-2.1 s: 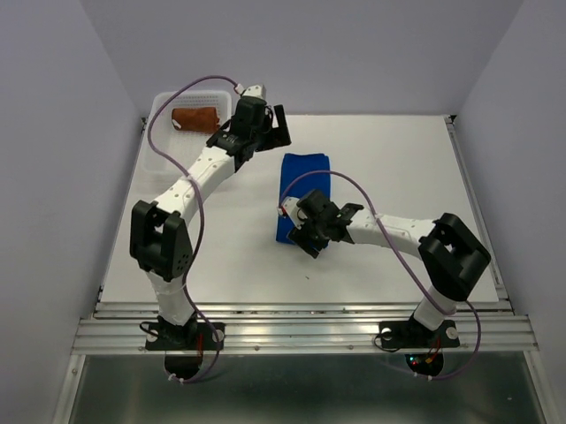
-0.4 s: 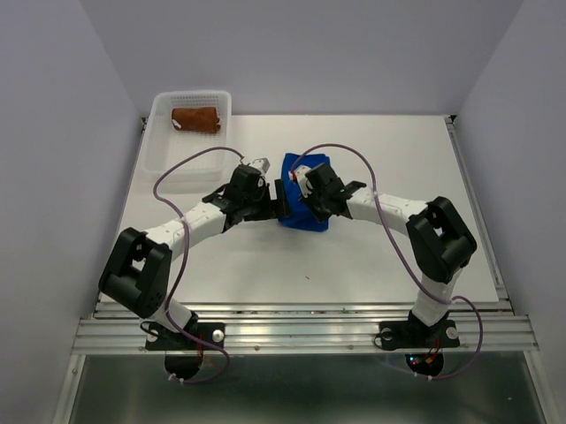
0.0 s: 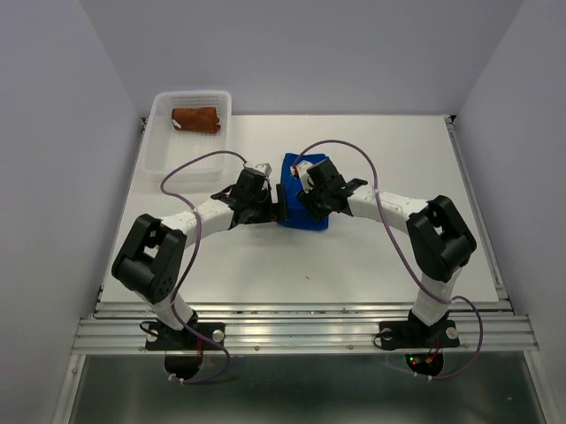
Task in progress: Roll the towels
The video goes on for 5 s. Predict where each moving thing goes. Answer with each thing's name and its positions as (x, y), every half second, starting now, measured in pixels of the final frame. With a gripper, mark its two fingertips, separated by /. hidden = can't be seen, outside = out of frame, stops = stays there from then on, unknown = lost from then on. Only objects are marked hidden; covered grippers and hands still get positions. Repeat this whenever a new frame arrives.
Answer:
robot's left gripper: (265, 218)/(290, 216) (262, 212)/(286, 209) (261, 212)/(286, 209) (260, 211)/(285, 209) (256, 208)/(281, 205) (253, 206)/(279, 203) (250, 198)/(275, 191) (255, 207)/(279, 201) (262, 207)/(285, 201) (269, 201)/(288, 195) (270, 198)/(290, 193)
robot's right gripper: (312, 214)/(322, 205) (322, 218)/(340, 203) (321, 216)/(337, 199) (312, 232)/(321, 215) (314, 226)/(324, 210) (313, 219)/(313, 219) (304, 223)/(304, 222) (301, 221)/(302, 221) (302, 220)/(302, 221) (300, 217)/(307, 220) (293, 211)/(305, 200)

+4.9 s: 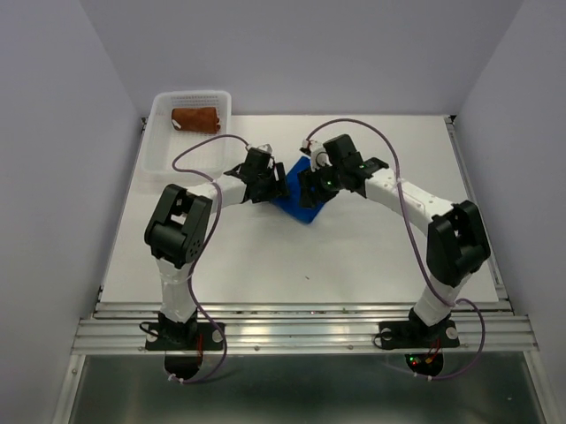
blue towel: (305, 190) (306, 188) (306, 187) (297, 194) (294, 197) (294, 195) (294, 194) (296, 191) (295, 191) (292, 194) (290, 197)
robot's left gripper: (270, 198)/(289, 193) (269, 198)/(289, 194) (269, 197)/(291, 192) (257, 197)/(281, 189) (257, 202)/(281, 195) (264, 200)/(283, 193) (266, 198)/(286, 193) (268, 199)/(287, 193) (264, 197)/(287, 188) (263, 196)/(285, 187) (270, 200)/(288, 193)
robot's right gripper: (298, 206)/(311, 198) (300, 219)/(311, 205) (308, 213)/(309, 212) (297, 218)/(298, 217) (292, 219)/(294, 219) (290, 215)/(301, 215) (277, 214)/(292, 198) (293, 218)/(303, 208) (295, 216)/(296, 215) (294, 209)/(296, 209) (297, 213)/(298, 213)

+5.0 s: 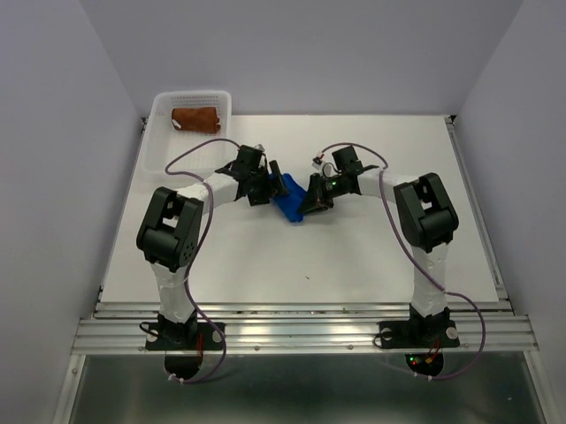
blue towel: (290, 197) (288, 192) (288, 196) (287, 195) (285, 196) (283, 197) (283, 197) (284, 196) (284, 191) (263, 157) (218, 109)
robot's left gripper: (270, 200)/(288, 193) (275, 193)/(286, 188) (277, 198)/(289, 193) (277, 202)/(297, 191) (267, 199)/(289, 186) (261, 196)/(283, 183) (262, 201)/(284, 190) (270, 204)/(288, 194) (282, 195)/(282, 195) (264, 161)/(265, 160) (219, 112)/(221, 110)
robot's right gripper: (297, 213)/(298, 213) (300, 206)/(315, 200) (287, 213)/(303, 197) (296, 206)/(299, 204) (288, 212)/(289, 211) (292, 211)/(293, 211) (294, 209)/(296, 209) (293, 209)/(295, 209) (293, 207)/(298, 206) (307, 175)/(329, 168) (311, 173)/(338, 168)

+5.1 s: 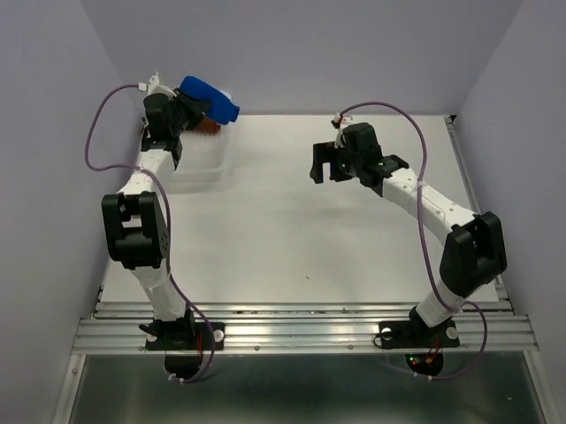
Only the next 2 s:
blue towel: (209, 100) (197, 117) (196, 128) (196, 135) (196, 136)
robot's left gripper: (207, 105)/(209, 103) (195, 122)/(196, 120) (195, 133)/(196, 131) (195, 141)/(195, 138) (188, 150)/(194, 134)

